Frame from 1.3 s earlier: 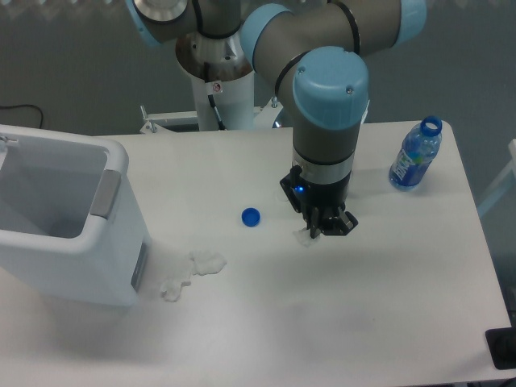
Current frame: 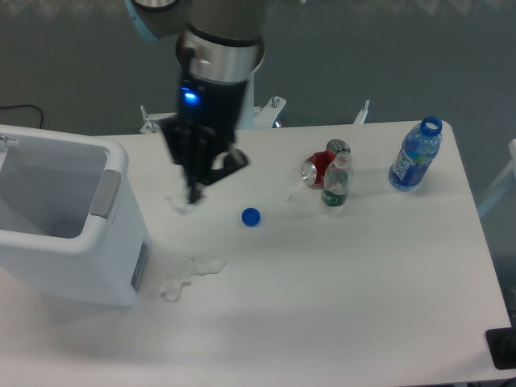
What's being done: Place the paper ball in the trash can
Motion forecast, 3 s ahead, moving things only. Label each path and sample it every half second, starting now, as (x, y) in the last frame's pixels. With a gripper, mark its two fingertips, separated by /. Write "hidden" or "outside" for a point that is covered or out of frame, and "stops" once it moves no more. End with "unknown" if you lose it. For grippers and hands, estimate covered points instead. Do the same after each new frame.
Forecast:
gripper: (191, 197)/(190, 196) (93, 178)/(89, 175) (49, 180)/(25, 156) (50, 187)/(14, 148) (163, 206)/(123, 176) (258, 239)/(219, 210) (318, 253)/(281, 223)

